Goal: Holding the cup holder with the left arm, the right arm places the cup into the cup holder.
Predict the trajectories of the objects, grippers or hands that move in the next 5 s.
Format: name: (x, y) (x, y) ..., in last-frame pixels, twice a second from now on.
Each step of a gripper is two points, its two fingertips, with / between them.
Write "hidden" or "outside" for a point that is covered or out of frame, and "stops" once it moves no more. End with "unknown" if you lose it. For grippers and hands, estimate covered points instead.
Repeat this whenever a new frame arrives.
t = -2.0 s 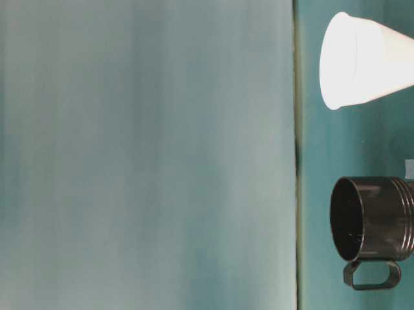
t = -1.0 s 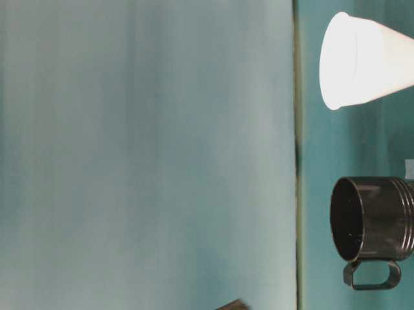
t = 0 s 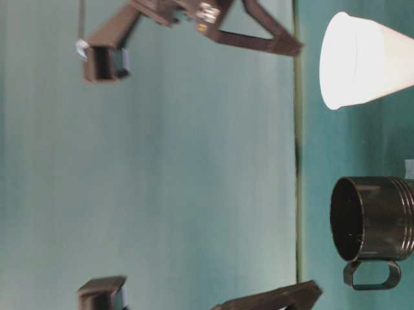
white paper cup: (366, 61) (366, 61) (366, 61) (366, 61) (366, 61) (366, 60) (366, 59) (365, 58) (365, 58) (345, 48) (307, 57)
black metal cup holder: (378, 223) (378, 223) (378, 223) (378, 223) (378, 223) (378, 223) (377, 223) (374, 221) (365, 217) (361, 211) (350, 197)
robot's left gripper: (303, 286)/(304, 286) (322, 273)/(323, 273) (322, 273)/(323, 274) (294, 265)/(316, 279) (326, 269)/(362, 288) (356, 253)/(396, 266) (356, 253)/(396, 266) (369, 257)/(379, 260) (358, 254)/(367, 257) (361, 255)/(370, 259) (346, 238)/(354, 241)
robot's right gripper: (300, 56)/(299, 56) (309, 64)/(309, 64) (309, 65)/(304, 63) (326, 65)/(305, 59) (329, 64)/(307, 57) (372, 60)/(343, 54) (373, 65)/(343, 58) (362, 65)/(352, 62) (359, 65)/(355, 63) (334, 57)/(334, 57) (299, 64)/(299, 63)

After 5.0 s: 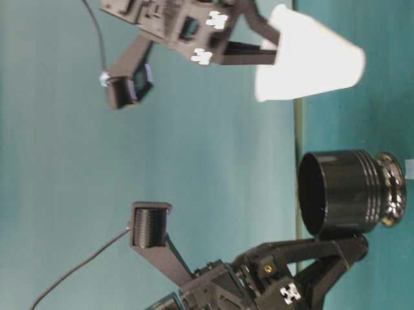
white paper cup: (307, 57) (233, 79) (193, 99) (216, 120) (263, 135) (285, 140) (291, 138) (292, 136) (292, 133) (292, 132) (299, 131)
black metal cup holder: (349, 197) (329, 180) (320, 162) (316, 148) (318, 147) (328, 149) (331, 148) (332, 144) (332, 140) (333, 136) (341, 133)
robot's left gripper: (346, 238)/(354, 241) (327, 219)/(334, 221) (320, 203)/(327, 204) (311, 186)/(318, 187) (305, 184)/(312, 185) (311, 185)/(318, 186) (315, 185)/(322, 187) (314, 184)/(321, 186) (312, 181)/(319, 182) (316, 176)/(323, 177) (322, 174)/(329, 175)
robot's right gripper: (298, 64)/(298, 63) (225, 84)/(226, 83) (193, 99)/(194, 98) (215, 120)/(216, 119) (259, 138)/(260, 137) (281, 141)/(282, 140) (286, 136)/(286, 134) (278, 158)/(281, 128) (263, 154)/(268, 125) (245, 131)/(253, 105) (221, 114)/(234, 91)

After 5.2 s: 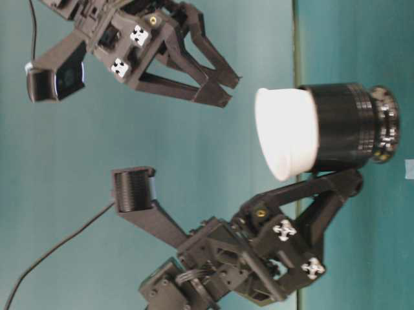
white paper cup: (304, 130) (333, 130) (344, 131) (349, 134) (348, 132) stops
black metal cup holder: (347, 132) (373, 132) (384, 132) (390, 134) stops
robot's left gripper: (333, 174)/(341, 174) (363, 175)/(372, 175) (379, 179)/(389, 180) (383, 179)/(393, 180) (376, 181)/(408, 182) (371, 182)/outside (368, 181)/(413, 183) (348, 193)/(389, 198) (331, 202)/(369, 211) (331, 202)/(368, 210) (336, 200)/(374, 208)
robot's right gripper: (220, 107)/(233, 86) (215, 98)/(229, 78) (226, 89)/(238, 70) (226, 88)/(238, 69) (228, 85)/(240, 67) (232, 82)/(244, 64) (236, 80)/(248, 62) (243, 75)/(253, 58) (246, 68)/(256, 54) (244, 61)/(254, 51) (245, 59)/(251, 52)

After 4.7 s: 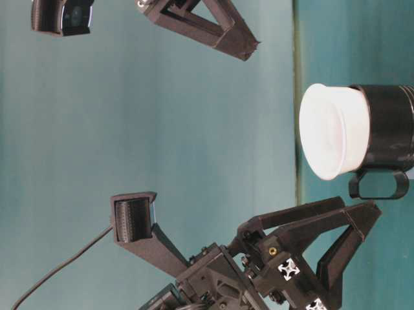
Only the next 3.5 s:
robot's left gripper: (330, 200)/(366, 208) (332, 196)/(369, 203) (332, 196)/(370, 203) (332, 196)/(370, 203) (332, 196)/(370, 203) (332, 196)/(370, 203) (334, 196)/(372, 204) (336, 196)/(374, 204)
robot's right gripper: (245, 59)/(252, 51) (250, 56)/(253, 50) (251, 56)/(253, 51) (254, 56)/(255, 50) (256, 54)/(258, 48) stops

